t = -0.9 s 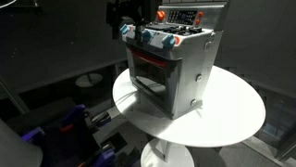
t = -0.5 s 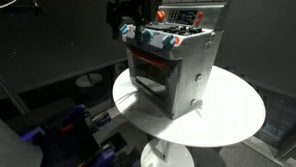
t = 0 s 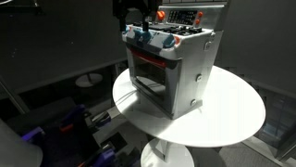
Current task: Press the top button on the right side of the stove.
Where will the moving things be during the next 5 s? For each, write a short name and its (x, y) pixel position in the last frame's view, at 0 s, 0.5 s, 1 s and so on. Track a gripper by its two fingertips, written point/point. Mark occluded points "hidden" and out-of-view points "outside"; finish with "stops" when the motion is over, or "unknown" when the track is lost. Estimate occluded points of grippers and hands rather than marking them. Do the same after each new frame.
black robot gripper: (123, 31)/(146, 31) (138, 13)/(160, 10) (158, 6)/(179, 2) (177, 9)/(197, 6) (189, 11)/(210, 9) (197, 13)/(218, 10) (198, 13)/(220, 11) (198, 12)/(219, 9) outside outside outside

